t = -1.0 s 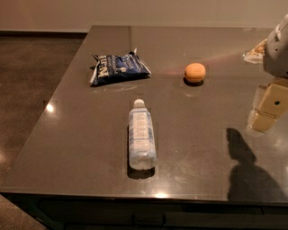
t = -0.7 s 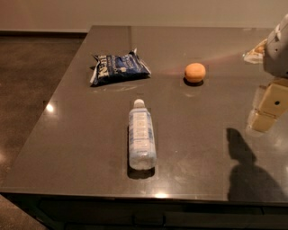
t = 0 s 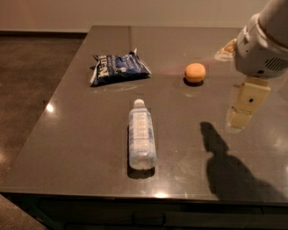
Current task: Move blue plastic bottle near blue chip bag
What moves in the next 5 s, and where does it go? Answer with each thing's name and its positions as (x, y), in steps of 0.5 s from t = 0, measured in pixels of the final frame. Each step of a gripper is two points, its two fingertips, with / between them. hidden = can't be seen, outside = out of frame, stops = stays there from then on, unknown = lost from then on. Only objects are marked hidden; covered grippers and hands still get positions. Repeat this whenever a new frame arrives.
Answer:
clear plastic bottle with blue label: (142, 137) (142, 137) (142, 137) (142, 137) (142, 137) (141, 135) (138, 129) (133, 118) (126, 93) (125, 84) (127, 81)
robot gripper: (216, 57)/(231, 131) (185, 62)/(212, 131) (155, 69)/(195, 132) (127, 80)/(181, 134) (113, 97)/(176, 138) (110, 108)/(170, 138) (120, 113)/(159, 131) (126, 108)/(149, 119) (125, 84)/(142, 96) (127, 76)/(139, 88) (128, 74)/(139, 85)

